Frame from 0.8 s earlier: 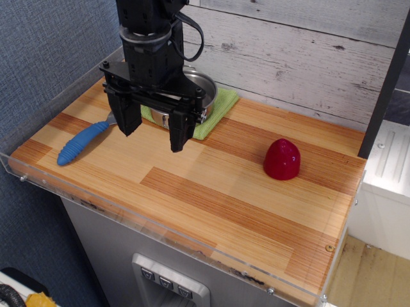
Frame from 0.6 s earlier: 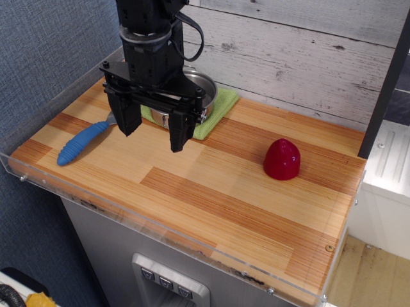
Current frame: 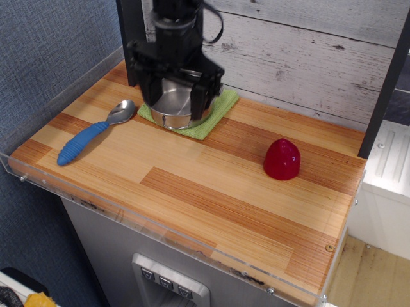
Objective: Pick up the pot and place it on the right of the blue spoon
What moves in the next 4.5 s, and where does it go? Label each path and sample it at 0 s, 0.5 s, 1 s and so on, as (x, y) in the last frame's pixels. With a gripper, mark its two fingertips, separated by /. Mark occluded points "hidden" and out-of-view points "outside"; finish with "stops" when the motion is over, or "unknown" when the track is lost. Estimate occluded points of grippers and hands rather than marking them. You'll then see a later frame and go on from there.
small steel pot: (179, 100) (179, 100) (176, 100) (172, 100) (167, 99) (159, 91) (154, 146) (131, 156) (124, 167) (129, 172)
black robot gripper: (151, 106)/(196, 120) (175, 88)/(213, 99) (184, 99)/(211, 107) (192, 108)/(209, 112) (192, 105)/(202, 109) (175, 79)/(185, 82) (168, 132)/(179, 137) (153, 152)/(164, 157) (148, 172)/(161, 178) (157, 161)/(183, 170)

